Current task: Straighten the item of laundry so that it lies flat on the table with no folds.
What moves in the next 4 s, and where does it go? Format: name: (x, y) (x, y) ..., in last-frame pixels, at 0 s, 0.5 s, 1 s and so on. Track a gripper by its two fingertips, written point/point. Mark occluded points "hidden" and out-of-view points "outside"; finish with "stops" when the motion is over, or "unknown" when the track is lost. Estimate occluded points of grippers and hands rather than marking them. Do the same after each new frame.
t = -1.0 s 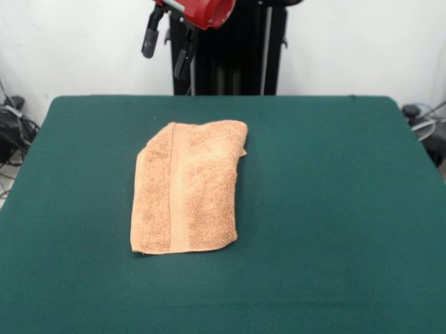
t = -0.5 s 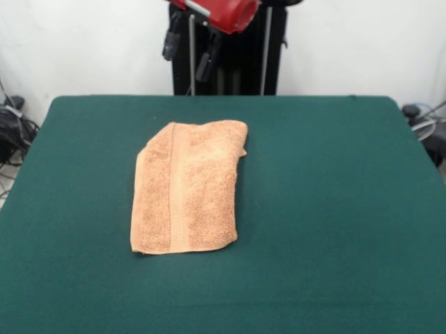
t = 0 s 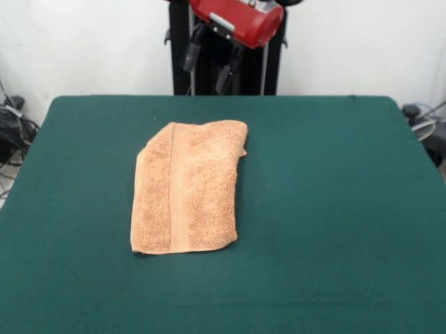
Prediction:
gripper: (217, 89)/(192, 73) (192, 104)/(173, 85) (157, 100)/(144, 78) (165, 110)/(155, 87) (182, 122)/(171, 100) (190, 136)/(179, 114) (185, 159)/(174, 137) (167, 181)/(156, 159) (171, 169)/(159, 147)

